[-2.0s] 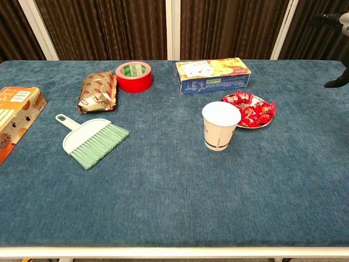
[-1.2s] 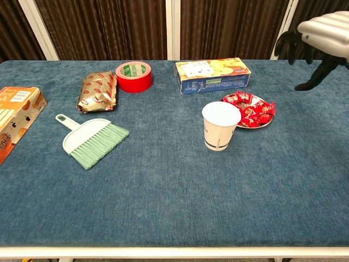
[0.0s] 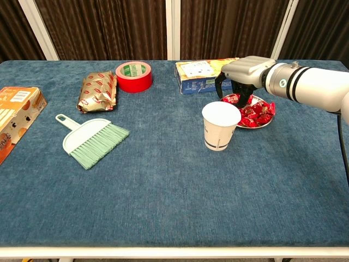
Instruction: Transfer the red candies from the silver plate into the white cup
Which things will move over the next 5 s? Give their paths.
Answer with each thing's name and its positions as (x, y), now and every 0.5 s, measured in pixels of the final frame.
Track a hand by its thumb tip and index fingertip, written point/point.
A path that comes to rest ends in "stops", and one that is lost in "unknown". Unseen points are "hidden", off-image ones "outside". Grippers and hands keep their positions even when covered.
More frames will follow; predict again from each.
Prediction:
red wrapped candy: (233, 108) (233, 108) (229, 104) (226, 83) (236, 90) hidden hidden hidden hidden hidden hidden
red wrapped candy: (240, 111) (240, 111) (240, 111) (240, 111) (240, 111) (240, 111) (240, 111) (240, 111) (240, 111) (241, 109) (241, 98)
five-fingered robot hand: (239, 106)/(221, 97) (237, 111)/(222, 102) (234, 107)/(225, 99) (226, 90)/(228, 81) (237, 98)/(241, 87) (230, 102)/(227, 88) (264, 102)/(244, 80) (251, 111)/(237, 96) (246, 114)/(233, 100) (245, 116)/(234, 104) (245, 105)/(236, 94)

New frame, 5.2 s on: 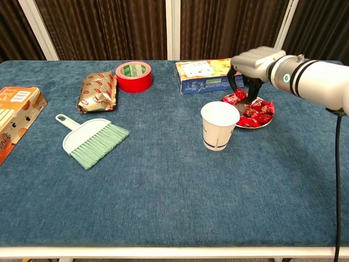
red wrapped candy: (240, 94) (226, 93) (220, 104) hidden hidden hidden hidden hidden hidden hidden hidden
red wrapped candy: (251, 113) (251, 113) (251, 113) (251, 113) (251, 113) (251, 113) (251, 112) (251, 109) (246, 98) (235, 90) (222, 104)
five-fingered robot hand: (245, 101)/(236, 91) (228, 100)/(220, 89) (227, 107)/(215, 95) (240, 99)/(229, 83) (260, 102)/(250, 89) (259, 112)/(248, 100) (256, 117)/(245, 105) (254, 116)/(246, 104) (248, 105)/(242, 94) (236, 98)/(231, 86) (228, 103)/(217, 88)

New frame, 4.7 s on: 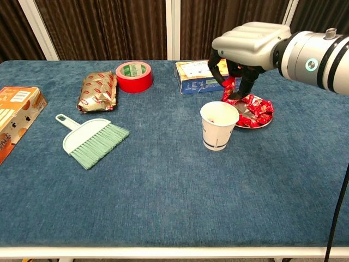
red wrapped candy: (228, 88) (217, 117) (216, 123) stops
red wrapped candy: (266, 108) (266, 108) (266, 108) (266, 108) (266, 108) (265, 108) (266, 108) (266, 109) (262, 99) (234, 80) (221, 109)
five-fingered robot hand: (230, 97)/(224, 85) (227, 109)/(211, 91) (257, 95)/(241, 77) (265, 102)/(253, 88) (270, 107)/(260, 96) (270, 112)/(261, 102) (270, 113)/(262, 104) (268, 114)/(263, 105) (263, 104)/(260, 96) (238, 85)/(238, 74) (228, 112)/(223, 100)

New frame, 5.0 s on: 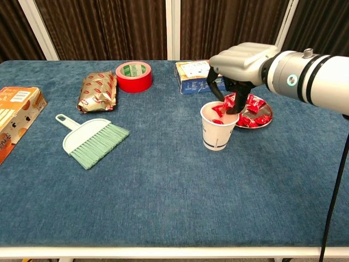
red wrapped candy: (221, 109) (218, 116) stops
red wrapped candy: (256, 105) (256, 105) (256, 105) (255, 106) (256, 108) (255, 106) (245, 93) (229, 87) (221, 96) hidden hidden
five-fingered robot hand: (228, 112)/(223, 100) (245, 90)/(230, 71) (264, 103)/(255, 91) (261, 108)/(250, 98) (260, 112)/(252, 103) (259, 111)/(253, 102) (246, 99)/(241, 90) (229, 95)/(223, 85) (223, 107)/(214, 94) (233, 103)/(224, 89) (247, 96)/(237, 83)

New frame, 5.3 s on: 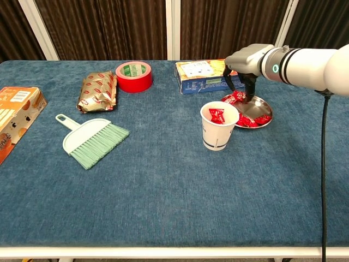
red wrapped candy: (230, 100) (231, 101) (232, 104) (233, 103) (228, 94) (219, 87) (212, 106) hidden hidden hidden hidden
five-fingered robot hand: (244, 101)/(233, 90) (240, 107)/(229, 96) (239, 110)/(228, 100) (238, 108)/(230, 99) (232, 98)/(227, 90) (222, 92)/(217, 82) (221, 105)/(212, 92) (230, 96)/(219, 81) (248, 107)/(240, 94) (250, 117)/(242, 104) (251, 120)/(244, 108)

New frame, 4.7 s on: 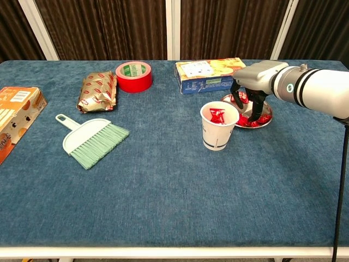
red wrapped candy: (249, 122) (249, 122) (249, 122) (246, 118) (247, 117) (248, 116) (249, 113) (237, 93) (216, 98) (212, 111) (210, 116)
five-fingered robot hand: (249, 120)/(242, 108) (253, 120)/(246, 108) (248, 117)/(242, 105) (254, 123)/(242, 112) (253, 123)/(244, 111) (254, 123)/(245, 110) (254, 120)/(246, 108) (241, 100)/(233, 86) (222, 105)/(213, 91) (229, 100)/(218, 83) (236, 105)/(225, 91)

